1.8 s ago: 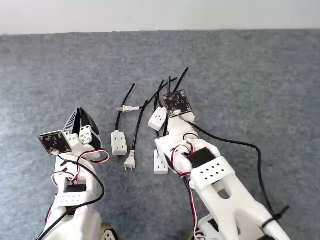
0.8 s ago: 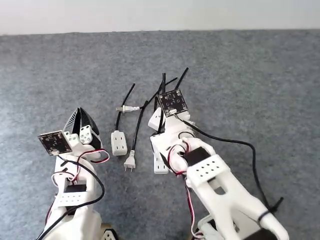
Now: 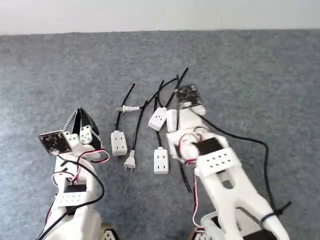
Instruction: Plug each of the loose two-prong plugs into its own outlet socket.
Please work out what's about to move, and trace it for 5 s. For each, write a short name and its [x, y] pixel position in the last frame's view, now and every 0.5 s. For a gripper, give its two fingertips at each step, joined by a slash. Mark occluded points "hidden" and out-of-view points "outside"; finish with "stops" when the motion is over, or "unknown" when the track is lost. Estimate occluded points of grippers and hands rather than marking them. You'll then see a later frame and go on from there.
white two-prong plug with black cord: [178, 128] [199, 138] [209, 143] [210, 144] [210, 144] [209, 145] [209, 145] [200, 145] [174, 152] [152, 158] [141, 157]
left gripper: [78, 107]/[81, 107] [78, 108]/[81, 108] [78, 109]/[81, 109] [78, 109]/[81, 109] [78, 109]/[81, 109] [78, 109]/[81, 109] [78, 109]/[81, 109] [78, 109]/[81, 109] [82, 117]/[85, 117] [92, 116]/[95, 116] [107, 112]/[110, 112]
right gripper: [176, 144]/[181, 143] [198, 147]/[203, 146] [208, 150]/[213, 149] [209, 151]/[213, 149] [208, 151]/[213, 150] [208, 151]/[212, 150] [207, 152]/[212, 151] [199, 152]/[203, 151] [176, 160]/[180, 157] [158, 168]/[161, 164] [149, 166]/[151, 162]

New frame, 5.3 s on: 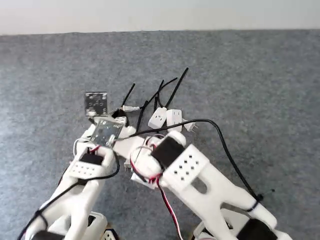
white two-prong plug with black cord: [135, 155] [134, 155] [135, 153] [141, 143] [155, 124] [161, 123] [163, 123] [165, 124] [162, 126] [165, 132] [170, 141]
white outlet socket with black cord: [159, 146] [159, 146] [159, 146] [159, 146] [159, 146] [159, 146] [159, 146] [159, 146] [159, 146] [161, 153] [165, 163]
left gripper: [118, 109]/[120, 109] [120, 113]/[122, 113] [115, 113]/[118, 114] [87, 105]/[90, 105] [75, 106]/[78, 106] [76, 108]/[79, 108] stops
right gripper: [145, 163]/[146, 159] [146, 162]/[147, 158] [147, 160]/[148, 156] [149, 156]/[151, 153] [154, 142]/[158, 140] [157, 139]/[162, 137] [158, 138]/[163, 136] [160, 139]/[164, 137] [158, 141]/[162, 140] [161, 148]/[165, 146] [166, 157]/[170, 155]

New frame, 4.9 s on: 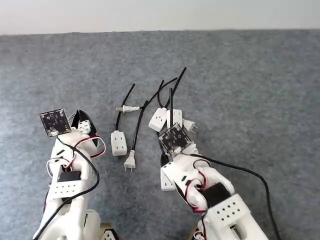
white two-prong plug with black cord: [169, 140] [172, 146] [172, 152] [169, 169] [180, 166] [203, 159] [222, 154] stops
white outlet socket with black cord: [165, 162] [167, 168] [168, 171] [176, 180] [178, 182] [178, 183] [178, 183] [178, 183] [175, 184] [156, 170] [146, 155]
white outlet socket with black cord: [165, 107] [165, 107] [165, 107] [165, 107] [165, 107] [165, 107] [165, 107] [165, 107] [165, 107] [163, 105] [161, 100]
left gripper: [77, 110]/[79, 110] [77, 110]/[79, 110] [78, 112]/[80, 112] [80, 121]/[83, 121] [94, 126]/[102, 127] [118, 134]/[136, 136] [140, 141]/[164, 144] [153, 143]/[173, 145] [159, 146]/[163, 146] [150, 135]/[153, 136] [144, 123]/[147, 124]
right gripper: [165, 156]/[170, 154] [168, 163]/[173, 160] [168, 170]/[173, 167] [171, 179]/[175, 177] [183, 178]/[187, 176] [204, 171]/[209, 170] [221, 166]/[226, 165] stops

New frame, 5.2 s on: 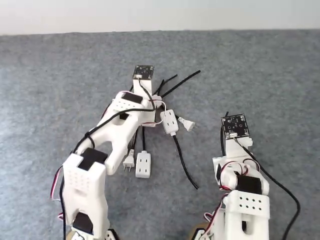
white two-prong plug with black cord: [225, 154] [225, 151] [225, 148] [224, 145] [220, 139] [221, 136] [222, 136] [222, 137] [223, 137] [227, 137] [233, 136]
left gripper: [142, 118]/[146, 119] [132, 121]/[144, 122] [121, 125]/[142, 125] [103, 133]/[128, 130] [78, 145]/[103, 135] [78, 145]/[103, 134] [78, 143]/[102, 132] [77, 139]/[101, 129] [77, 137]/[102, 126] stops
right gripper: [223, 164]/[228, 164] [223, 162]/[228, 161] [223, 159]/[228, 158] [223, 154]/[227, 153] [220, 145]/[225, 144] [224, 140]/[228, 140] [224, 142]/[229, 141] [224, 144]/[228, 143] [226, 145]/[230, 144] [233, 145]/[237, 143] [235, 144]/[239, 143]

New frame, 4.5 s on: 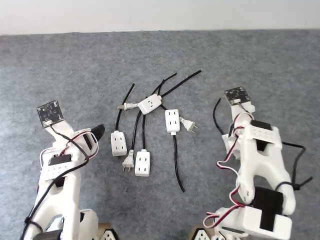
white two-prong plug with black cord: [227, 137] [233, 136] [238, 134] stops
right gripper: [233, 145]/[237, 143] [235, 144]/[239, 143] [237, 143]/[242, 142] [238, 144]/[245, 142] [237, 146]/[246, 143] [236, 145]/[244, 142] [236, 143]/[242, 141] stops

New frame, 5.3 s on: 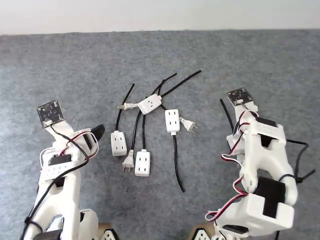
white two-prong plug with black cord: [237, 136] [221, 138] [172, 130] [149, 131] [136, 138] [137, 141] [144, 142] [150, 143] [156, 146] [162, 147] [165, 141]
left gripper: [79, 136]/[103, 126] [79, 136]/[103, 126] [77, 136]/[101, 126] [79, 136]/[101, 126] [89, 133]/[106, 127] [108, 125]/[122, 123] [125, 113]/[137, 114] [138, 105]/[148, 106] [135, 108]/[143, 108] [124, 110]/[129, 110] [87, 112]/[91, 110]
right gripper: [237, 143]/[242, 142] [222, 148]/[226, 146] [172, 145]/[177, 143] [151, 145]/[155, 142] [142, 154]/[146, 151] [144, 156]/[148, 153] [145, 158]/[149, 155] [146, 159]/[151, 156] [147, 154]/[153, 150] [147, 149]/[155, 144] [145, 143]/[152, 139]

